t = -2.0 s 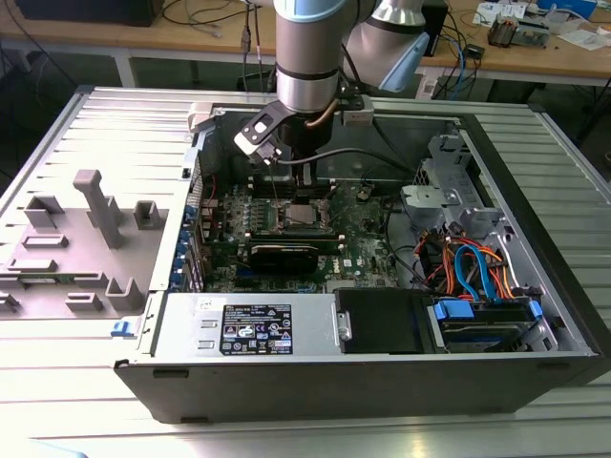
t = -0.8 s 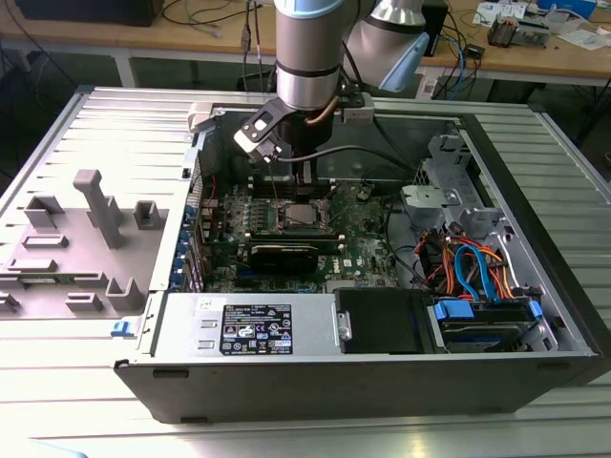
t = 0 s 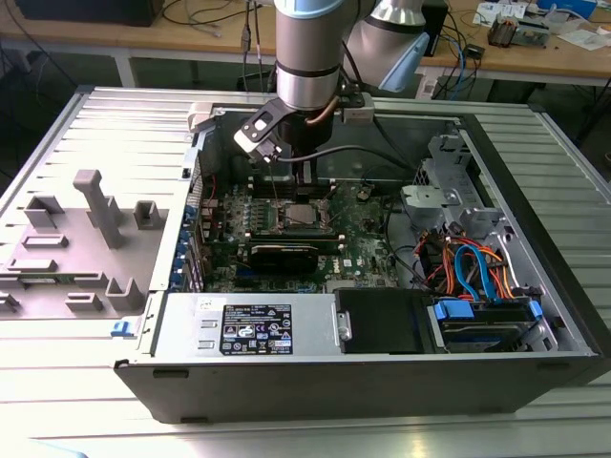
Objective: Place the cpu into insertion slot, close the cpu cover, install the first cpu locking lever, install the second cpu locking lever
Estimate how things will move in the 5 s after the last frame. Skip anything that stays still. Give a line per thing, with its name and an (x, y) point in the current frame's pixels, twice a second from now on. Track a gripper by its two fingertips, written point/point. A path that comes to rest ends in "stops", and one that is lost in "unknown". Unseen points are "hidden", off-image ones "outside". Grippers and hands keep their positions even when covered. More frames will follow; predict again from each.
gripper: (302, 202)/(302, 202) (302, 201)/(302, 201) (302, 201)/(302, 201) (302, 201)/(302, 200) (302, 200)/(302, 199) (302, 200)/(302, 199) (302, 199)/(302, 198) (303, 192)/(303, 192) (303, 192)/(303, 192) (303, 190)/(303, 190) (303, 186)/(303, 186)

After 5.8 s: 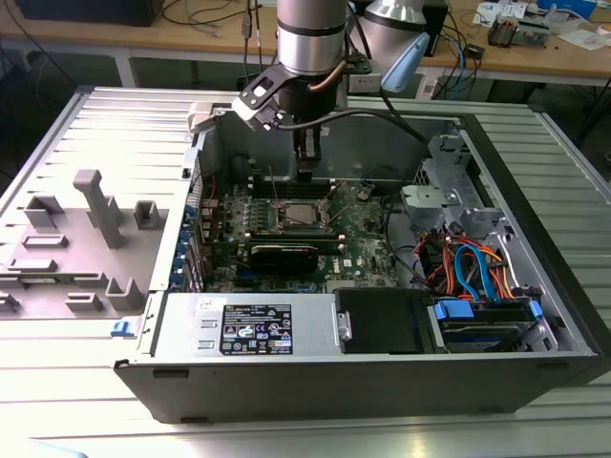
gripper: (304, 182)/(304, 181) (304, 182)/(304, 181) (304, 181)/(304, 181) (304, 181)/(304, 181) (310, 181)/(310, 181) (323, 181)/(323, 181) (336, 182)/(336, 181) (350, 182)/(350, 182) (359, 182)/(359, 182) (361, 183)/(361, 183) (361, 189)/(361, 188)

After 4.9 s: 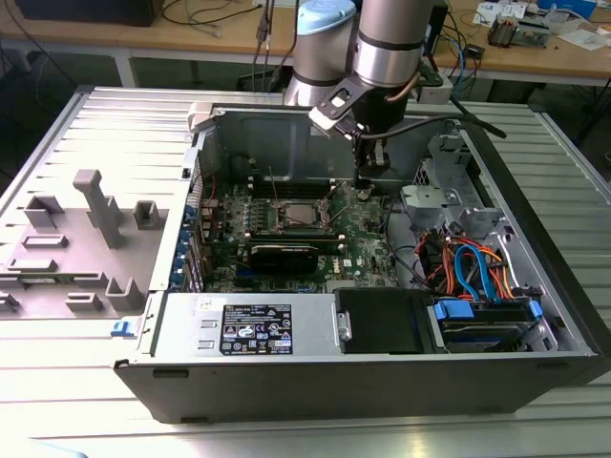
metal CPU socket cover: (332, 204) (332, 204) (332, 204) (330, 203) (328, 202) (325, 202) (322, 201) (312, 207) (301, 214) stops
gripper: (361, 188)/(360, 188) (361, 192)/(361, 192) (361, 195)/(361, 195) (355, 196)/(355, 196) (348, 195)/(348, 195) (343, 194)/(343, 194) (336, 193)/(336, 193) (332, 192)/(332, 192) (330, 192)/(330, 192) stops

